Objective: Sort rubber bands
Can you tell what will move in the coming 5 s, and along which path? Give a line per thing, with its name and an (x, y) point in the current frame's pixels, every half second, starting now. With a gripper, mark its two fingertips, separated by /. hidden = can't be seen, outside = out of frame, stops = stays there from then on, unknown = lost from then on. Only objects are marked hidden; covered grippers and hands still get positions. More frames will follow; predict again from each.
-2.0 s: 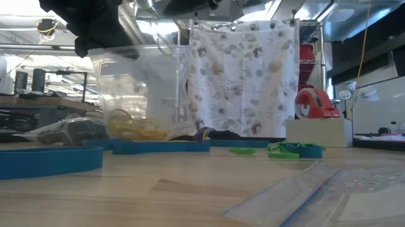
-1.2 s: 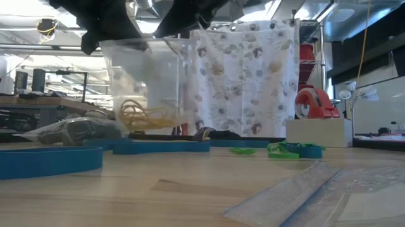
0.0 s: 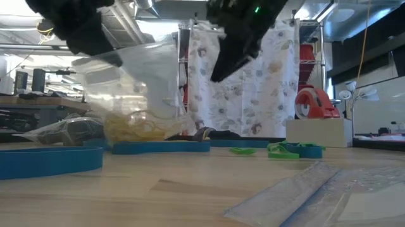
clear zip bag with yellow rubber bands: (131, 94) (134, 98) (137, 101) (137, 101) (128, 94) (152, 82) (158, 85) (165, 88) (185, 88) (208, 87) (218, 87)
thin yellow rubber band: (130, 124) (133, 127) (134, 128) (134, 128) (130, 125) (146, 123) (149, 124) (152, 125) (169, 128) (189, 132) (197, 134)
robot's left gripper: (123, 64)/(123, 64) (125, 71)/(125, 71) (129, 72)/(129, 72) (129, 71)/(129, 71) (117, 62)/(117, 62) (141, 42)/(141, 42) (154, 41)/(154, 41) (162, 42)/(162, 41) (138, 39)/(132, 33) (166, 97)/(165, 99) (169, 133)/(168, 135)
robot's right gripper: (213, 80)/(216, 81) (199, 112)/(204, 114) (197, 123)/(203, 124) (202, 113)/(207, 114) (190, 69)/(193, 70) (167, 6)/(172, 13) (189, 34)/(195, 39) (191, 62)/(192, 62) (240, 65)/(240, 65) (252, 55)/(252, 55) (255, 53)/(255, 53)

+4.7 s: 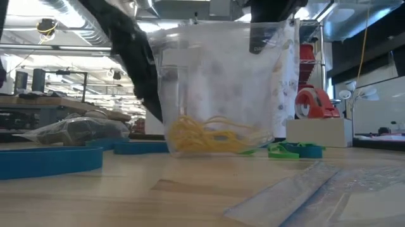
clear zip bag with yellow rubber bands: (218, 87) (218, 87) (217, 87) (214, 88) (203, 88) (197, 81) (192, 71) (186, 50) (180, 28) (174, 10) (172, 2)
thin yellow rubber band: (197, 134) (197, 134) (197, 134) (196, 132) (189, 128) (184, 118) (173, 108) (168, 85) (163, 61) (158, 40) (156, 32)
robot's left gripper: (166, 120)/(166, 121) (169, 140)/(168, 142) (165, 147)/(165, 147) (163, 91)/(163, 91) outside outside outside outside outside outside outside
robot's right gripper: (255, 53)/(255, 53) (254, 53)/(254, 53) (254, 52)/(254, 52) (248, 55)/(248, 55) (233, 58)/(233, 58) (229, 52)/(229, 52) (222, 45)/(222, 45) (219, 20)/(219, 20) (217, 4)/(217, 4) outside outside

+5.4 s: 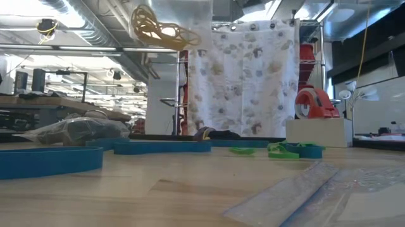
clear zip bag with yellow rubber bands: (171, 2) (171, 2) (172, 3) (173, 3) (174, 4) (176, 5) (178, 6) (178, 11) (178, 16) (179, 20) (180, 23)
thin yellow rubber band: (155, 31) (156, 31) (156, 32) (157, 32) (160, 34) (164, 37) (167, 40) (165, 46) (164, 52) (166, 56) (169, 60)
thin yellow rubber band: hidden hidden hidden hidden hidden hidden (204, 17) (202, 19) (201, 21) (202, 28) (204, 37)

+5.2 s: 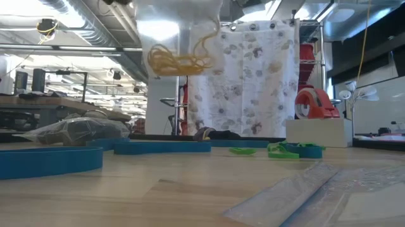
clear zip bag with yellow rubber bands: (181, 25) (242, 146) (242, 144) (242, 144) (239, 143) (231, 129) (234, 127) (242, 102) (234, 82) (244, 77) (250, 77)
thin yellow rubber band: (171, 62) (204, 140) (204, 140) (204, 140) (202, 141) (199, 149) (200, 148) (205, 140) (199, 132) (203, 127) (207, 127)
thin yellow rubber band: (205, 41) (228, 142) (228, 141) (228, 141) (225, 141) (228, 148) (230, 146) (238, 132) (240, 123) (248, 117) (250, 122)
robot's left gripper: (127, 2)/(127, 2) (118, 10)/(118, 10) (132, 30)/(130, 27) (178, 92)/(159, 97) (183, 123)/(163, 134) (189, 108)/(173, 120) (178, 117)/(174, 119) (177, 76)/(177, 76) (179, 28)/(179, 28) (186, 22)/(186, 22) (191, 14)/(191, 14)
robot's right gripper: outside outside (276, 62)/(264, 67) (319, 129)/(297, 117) (268, 156)/(260, 141) (246, 136)/(246, 136) (245, 136)/(245, 136) (246, 71)/(245, 77) outside/(189, 5) outside/(186, 1) (190, 4)/(191, 6)

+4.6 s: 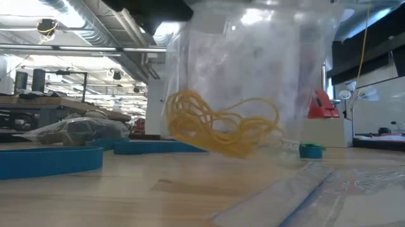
clear zip bag with yellow rubber bands: (247, 76) (251, 77) (258, 79) (267, 83) (267, 84) (267, 84) (270, 82) (305, 95) (286, 88) (267, 89) (262, 91)
thin yellow rubber band: (205, 125) (208, 127) (211, 131) (220, 136) (220, 136) (220, 136) (222, 134) (260, 143) (240, 136) (223, 135) (219, 137)
thin yellow rubber band: (250, 115) (250, 124) (253, 124) (263, 129) (263, 129) (263, 130) (264, 129) (294, 142) (276, 134) (262, 132) (258, 133)
robot's left gripper: (189, 17)/(189, 17) (191, 14)/(191, 14) (191, 14)/(191, 14) (194, 17)/(193, 11) (201, 18)/(198, 6) (205, 19)/(204, 12) (201, 20)/(201, 20) outside (199, 33)/(195, 25) (192, 48)/(188, 39) (188, 35)/(182, 24)
robot's right gripper: outside/(186, 1) (192, 5)/(192, 7) (209, 17)/(210, 18) (210, 18)/(210, 19) (212, 20)/(212, 21) (212, 21)/(212, 22) (212, 20)/(212, 21) (268, 31)/(267, 31) (230, 27)/(230, 28) (210, 33)/(210, 33) (209, 32)/(210, 33)

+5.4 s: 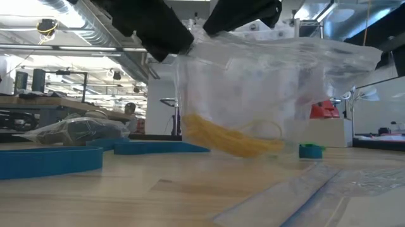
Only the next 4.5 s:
clear zip bag with yellow rubber bands: (262, 91) (262, 91) (264, 91) (261, 113) (259, 118) (260, 118) (261, 119) (259, 122) (268, 123) (272, 124)
thin yellow rubber band: (219, 137) (219, 137) (222, 135) (218, 141) (220, 142) (221, 142) (219, 142) (215, 144) (224, 148) (228, 149)
thin yellow rubber band: (259, 133) (259, 133) (260, 133) (255, 143) (256, 145) (256, 145) (255, 145) (252, 148) (260, 151) (263, 152)
robot's left gripper: (194, 54)/(189, 45) (204, 42)/(199, 33) (208, 36)/(208, 36) outside (201, 33)/(196, 23) (218, 47)/(213, 34) (216, 41)/(215, 40) (209, 43)/(209, 43) (213, 52)/(213, 52) (233, 65)/(226, 50)
robot's right gripper: (210, 32)/(210, 33) (210, 32)/(210, 33) (211, 32)/(211, 33) (227, 48)/(227, 49) (225, 53)/(225, 54) (224, 53)/(225, 54) (225, 53)/(225, 53) (243, 71)/(242, 71) (272, 86)/(271, 86) (269, 86)/(268, 86)

